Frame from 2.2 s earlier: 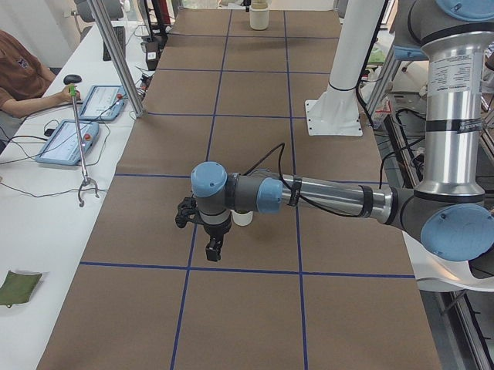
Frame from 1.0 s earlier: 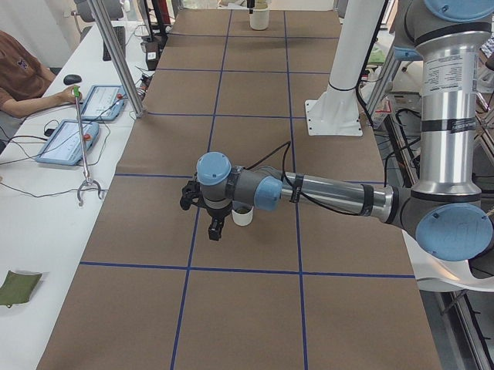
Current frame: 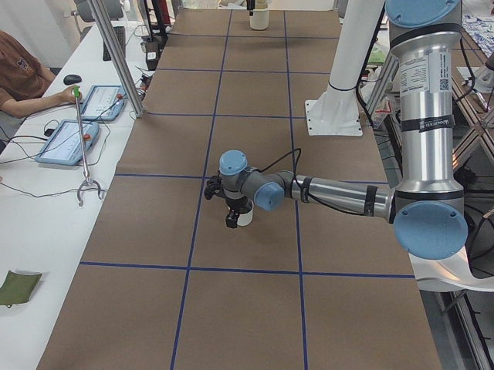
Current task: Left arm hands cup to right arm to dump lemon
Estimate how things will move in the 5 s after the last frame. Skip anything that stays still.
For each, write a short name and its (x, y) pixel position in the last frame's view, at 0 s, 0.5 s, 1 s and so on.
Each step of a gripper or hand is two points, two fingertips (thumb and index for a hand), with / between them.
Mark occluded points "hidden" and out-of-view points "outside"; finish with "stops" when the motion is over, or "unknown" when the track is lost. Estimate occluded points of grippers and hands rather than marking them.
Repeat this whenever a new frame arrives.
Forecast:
white mug: (243, 214) (240, 201) (237, 189) (228, 161) (214, 119) (211, 104) (209, 92) (209, 86) (212, 87) (215, 87) (218, 88)
robot's left gripper: (234, 227)/(242, 208) (239, 223)/(242, 214) (242, 204)/(242, 203) (226, 163)/(226, 163) (220, 122)/(220, 122) (217, 99)/(217, 98) (215, 88)/(214, 88) (214, 87)/(213, 87) (216, 88)/(216, 88) (220, 89)/(220, 88) (224, 88)/(224, 88)
robot's right gripper: (252, 17)/(249, 12) (252, 17)/(249, 12) (251, 17)/(248, 12) (249, 20)/(245, 16) (241, 35)/(237, 31) (230, 52)/(229, 48) (231, 71)/(229, 65) (236, 86)/(234, 78) (233, 91)/(232, 82) stops

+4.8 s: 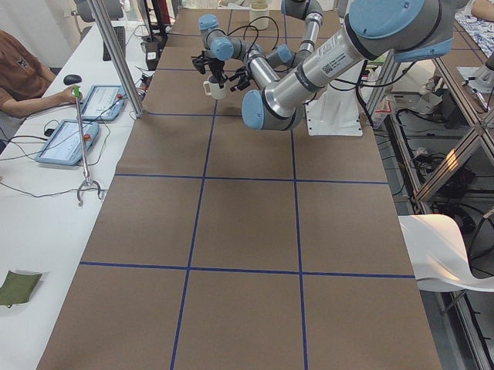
white mug: (216, 88) (220, 87) (223, 86) (225, 86) (226, 85) (227, 85) (227, 84) (228, 84) (227, 81) hidden hidden
reacher tool with green handle: (82, 143) (82, 143) (82, 143) (82, 143) (82, 143) (82, 143) (82, 143) (82, 143) (82, 143) (79, 140) (73, 135)
robot's left gripper: (222, 88)/(222, 88) (226, 88)/(226, 88) (229, 86)/(229, 86) (231, 85)/(231, 85) (232, 85)/(232, 85) (233, 86)/(233, 85) (234, 84)/(234, 84) (235, 85)/(234, 83) (233, 75)/(225, 66) (224, 69)/(215, 57) (220, 74)/(211, 62)
robot's right gripper: (231, 92)/(230, 82) (231, 92)/(230, 82) (231, 92)/(230, 82) (231, 92)/(230, 82) (231, 93)/(229, 83) (230, 92)/(229, 83) (229, 93)/(228, 83) (229, 93)/(228, 84) (229, 92)/(228, 83) (225, 74)/(224, 66) (225, 40)/(224, 35)

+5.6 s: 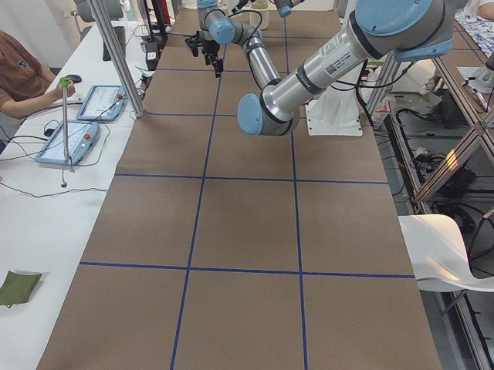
reacher tool with green handle: (66, 129) (59, 90) (52, 51) (44, 22) (35, 22) (40, 59) (46, 100) (51, 136) (50, 145) (51, 145) (53, 143)
hand on the right: (66, 82)/(73, 86) (62, 77)/(69, 81) (57, 72)/(65, 77) (53, 68)/(61, 73) (51, 68)/(60, 73) (53, 72)/(61, 77) (55, 76)/(64, 81) (58, 81)/(66, 86) (62, 88)/(71, 92) (66, 89)/(74, 93) (70, 89)/(77, 93)
hand on the left: outside outside outside (48, 34)/(53, 41) (46, 47)/(55, 51) outside outside outside outside outside outside
robot's left gripper: (218, 78)/(209, 66) (218, 78)/(209, 67) (218, 79)/(209, 67) (218, 79)/(209, 67) (217, 79)/(208, 67) (213, 77)/(205, 65) (214, 71)/(205, 59) stops
robot's right gripper: (232, 14)/(232, 12) (248, 6)/(249, 8) outside/(259, 6) outside/(262, 5) outside/(259, 1) outside outside outside outside outside outside

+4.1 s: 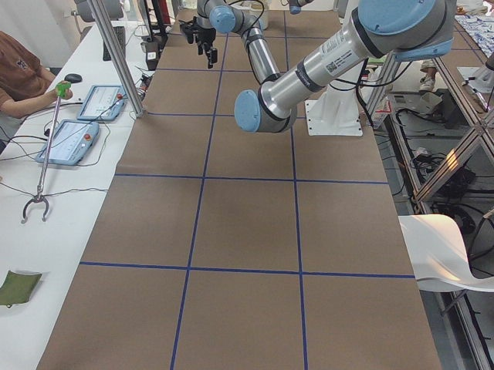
white mug: hidden hidden hidden hidden hidden hidden (211, 72) (213, 74) (215, 77) stops
robot's left gripper: (210, 69)/(201, 56) (210, 69)/(202, 56) (211, 71)/(203, 59) (211, 74)/(203, 61) (214, 75)/(205, 62) (213, 75)/(204, 63) (210, 72)/(201, 61) (210, 74)/(202, 64) (219, 78)/(212, 69) (226, 77)/(220, 69) (226, 76)/(221, 69)
robot's right gripper: outside outside outside (215, 2)/(221, 14) (197, 26)/(203, 35) (196, 56)/(201, 60) (209, 78)/(212, 74) (217, 87)/(218, 79) stops

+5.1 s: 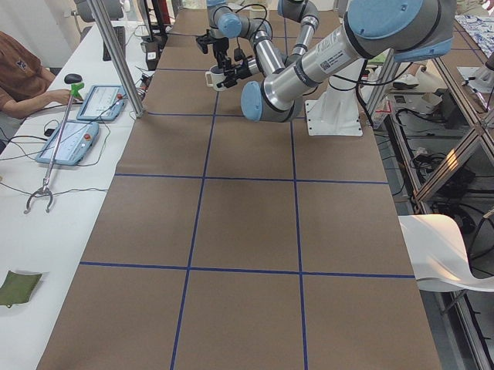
white mug: (218, 79) (218, 78) (218, 78) (218, 77) (218, 76) (216, 72) (213, 66) (213, 95) (215, 137) (224, 167) (235, 194)
robot's left gripper: (226, 76)/(221, 70) (226, 77)/(221, 71) (226, 77)/(222, 71) (226, 76)/(223, 73) (224, 74)/(224, 74) (222, 69)/(221, 69) (217, 60)/(216, 60) (224, 93)/(224, 93) (218, 138)/(218, 137) (223, 186)/(223, 185) (237, 204)/(237, 203)
robot's right gripper: (218, 88)/(218, 79) (218, 87)/(219, 78) (218, 86)/(219, 77) (218, 85)/(219, 77) (219, 85)/(219, 77) (225, 92)/(225, 82) (227, 93)/(226, 83) (217, 78)/(216, 69) (209, 51)/(207, 43) (208, 24)/(206, 17) (212, 20)/(210, 13)

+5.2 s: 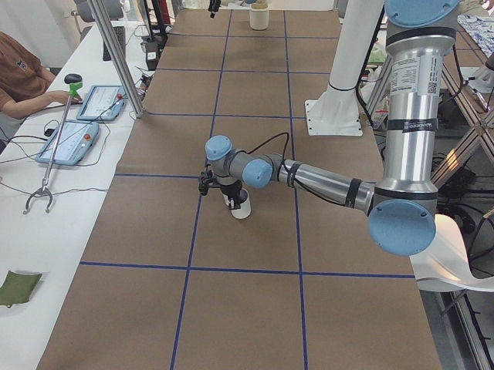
robot's left gripper: (238, 208)/(238, 207) (225, 217)/(227, 202) (206, 215)/(209, 192) (199, 238)/(205, 212) (197, 244)/(203, 218) (198, 242)/(204, 216) (198, 243)/(204, 216) (196, 239)/(201, 213) (194, 237)/(200, 211) (202, 239)/(208, 213) (204, 238)/(209, 212)
robot's right gripper: (212, 19)/(210, 13) (215, 14)/(213, 9) (223, 8)/(220, 2) (230, 5)/outside (240, 7)/(240, 1) (242, 9)/(243, 2) (240, 8)/(240, 1) stops

